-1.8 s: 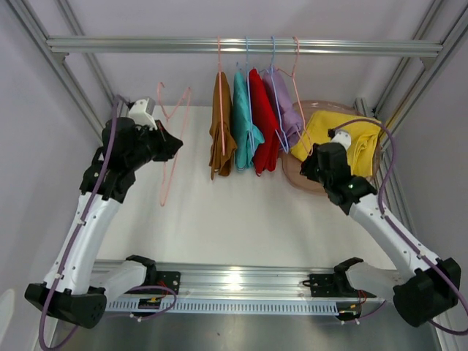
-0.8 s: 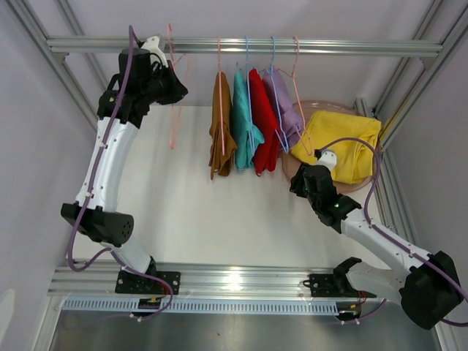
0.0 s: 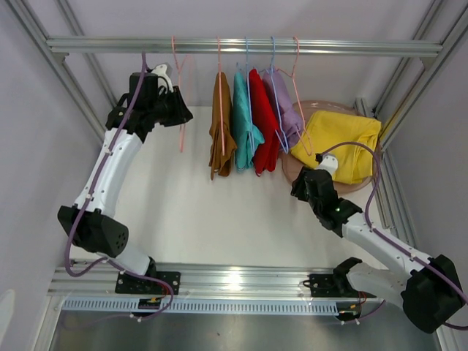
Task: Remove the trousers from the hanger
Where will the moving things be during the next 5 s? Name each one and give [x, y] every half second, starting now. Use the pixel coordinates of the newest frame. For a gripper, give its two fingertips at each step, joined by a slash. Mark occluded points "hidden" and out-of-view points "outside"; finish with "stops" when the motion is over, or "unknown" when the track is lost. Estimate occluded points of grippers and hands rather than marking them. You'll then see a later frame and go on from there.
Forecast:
pink wire hanger: [221, 99] [221, 99] [221, 99] [221, 99] [221, 99] [217, 98] [210, 89] [205, 106] [198, 136] [198, 145] [197, 149]
brown trousers: [222, 130] [222, 130] [222, 130] [222, 130] [223, 124] [219, 127] [218, 118] [215, 131] [210, 152] [208, 157] [207, 159]
robot's left gripper: [185, 117]/[192, 115] [165, 126]/[177, 126] [204, 115]/[214, 115] [222, 110]/[232, 109] [238, 105]/[240, 104] [236, 103]/[236, 103] [231, 94]/[231, 94] [227, 106]/[227, 106] [215, 142]/[215, 142] [213, 152]/[213, 152] [211, 153]/[211, 153]
robot's right gripper: [294, 183]/[303, 185] [292, 185]/[304, 188] [294, 184]/[307, 187] [300, 184]/[313, 187] [303, 185]/[316, 187] [303, 184]/[316, 187] [303, 184]/[316, 187] [302, 187]/[315, 189] [280, 193]/[296, 190] [224, 198]/[240, 184] [206, 189]/[221, 173]

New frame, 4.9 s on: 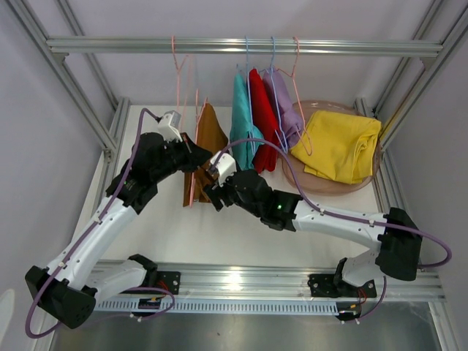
pink wire hanger: [197, 148] [198, 149] [197, 149] [200, 148] [202, 147] [210, 148] [215, 149] [218, 148] [219, 147] [212, 146] [210, 146]
brown trousers: [207, 159] [207, 159] [208, 157] [212, 155] [216, 154] [225, 166] [234, 176] [251, 176] [292, 178] [385, 190] [347, 188]
teal trousers: [245, 127] [245, 127] [245, 127] [245, 126] [246, 126] [251, 122] [255, 122] [258, 120] [256, 121] [249, 128] [248, 128]
blue wire hanger: [248, 100] [248, 100] [248, 100] [248, 100] [248, 100] [254, 99] [260, 97] [264, 96] [265, 94] [256, 100] [255, 100]
robot's right gripper: [207, 191]/[222, 175] [200, 179]/[215, 164] [201, 174]/[208, 167] [209, 162]/[209, 162] [217, 158]/[217, 158] [228, 163]/[228, 163] [258, 168]/[258, 168] [289, 162]/[289, 162] [348, 147]/[348, 147] [405, 149]/[405, 149] [378, 150]/[378, 150]

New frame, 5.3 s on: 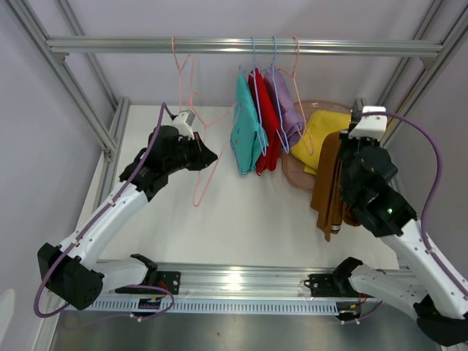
brown trousers: [338, 186] [347, 167] [351, 164] [356, 162] [344, 158] [324, 148] [321, 146] [321, 150] stops
robot's right gripper: [360, 128]/[360, 128] [378, 104]/[378, 104] [403, 105]/[403, 105] [407, 103]/[407, 103] [364, 93]/[364, 93] [332, 83]/[343, 88] [331, 86]/[347, 94] [318, 125]/[319, 126] [313, 137]/[316, 138] [314, 135]/[316, 136] [302, 164]/[304, 164]

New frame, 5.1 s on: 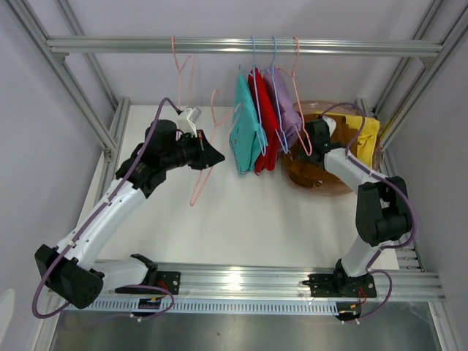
pink wire hanger: [214, 144] [214, 143] [211, 140] [202, 131] [195, 97] [184, 92] [192, 96] stops
robot's left gripper: [224, 157]/[224, 157] [224, 156]/[224, 156] [224, 156]/[224, 156] [213, 145]/[213, 145] [206, 105]/[206, 105] [194, 100]/[194, 100] [198, 111]/[205, 109] [187, 116]/[200, 114] [204, 106]/[218, 107] [240, 105]/[254, 105] [262, 101]/[275, 102]
robot's right gripper: [305, 156]/[306, 156] [335, 127]/[336, 128] [333, 142]/[334, 143] [309, 141]/[312, 142] [298, 168]/[302, 168] [298, 177]/[301, 178] [300, 179]/[303, 180] [306, 155]/[310, 157] [312, 159]/[314, 160] [309, 155]/[311, 157] [307, 149]/[310, 151]

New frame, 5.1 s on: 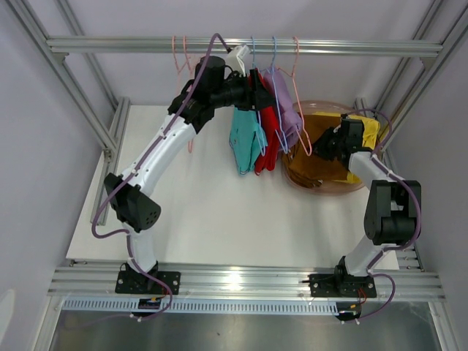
teal trousers: [246, 128] [253, 117] [244, 125] [243, 126] [243, 114] [230, 145] [225, 159] stops
blue wire hanger: [254, 100] [261, 99] [247, 97] [242, 96] [234, 85] [219, 120] [212, 141] [210, 144] stops
robot's left gripper: [266, 100]/[276, 101] [272, 101]/[272, 101] [260, 96]/[260, 96] [253, 93]/[253, 93] [244, 78]/[244, 78] [224, 114]/[224, 114] [214, 137]/[214, 137] [212, 142]/[212, 142] [211, 143]/[211, 143] stops
robot's right gripper: [309, 148]/[311, 150] [313, 147]/[315, 149] [325, 148]/[326, 149] [309, 140]/[312, 142] [286, 152]/[290, 152] [271, 177]/[279, 174] [247, 195]/[259, 188] [219, 181]/[237, 170] [207, 184]/[225, 172] [216, 173]/[233, 162] [223, 163]/[226, 161]

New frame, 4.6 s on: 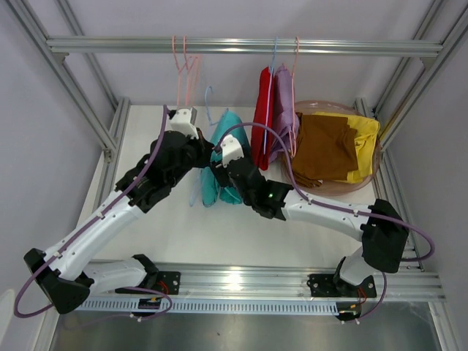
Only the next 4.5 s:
teal trousers: [226, 160] [226, 163] [232, 172] [258, 151] [286, 157] [315, 163] [337, 166] [328, 154] [324, 148] [324, 146]
blue wire hanger: [209, 145] [210, 146] [216, 147] [219, 147] [219, 148] [219, 149] [219, 150] stops
robot's left gripper: [213, 145]/[213, 145] [212, 146]/[212, 146] [212, 146]/[212, 146] [213, 147]/[213, 147] [214, 148]/[214, 148] [218, 150]/[218, 150] [220, 151]/[220, 151] [223, 151]/[223, 151] stops
robot's right gripper: [219, 168]/[237, 158] [223, 162]/[223, 162] [237, 145]/[237, 145] [299, 125]/[299, 125] [388, 134]/[388, 134] [384, 144]/[384, 144] [367, 115]/[367, 115] [342, 107]/[342, 107] [332, 100]/[355, 109] [339, 100]/[362, 113]

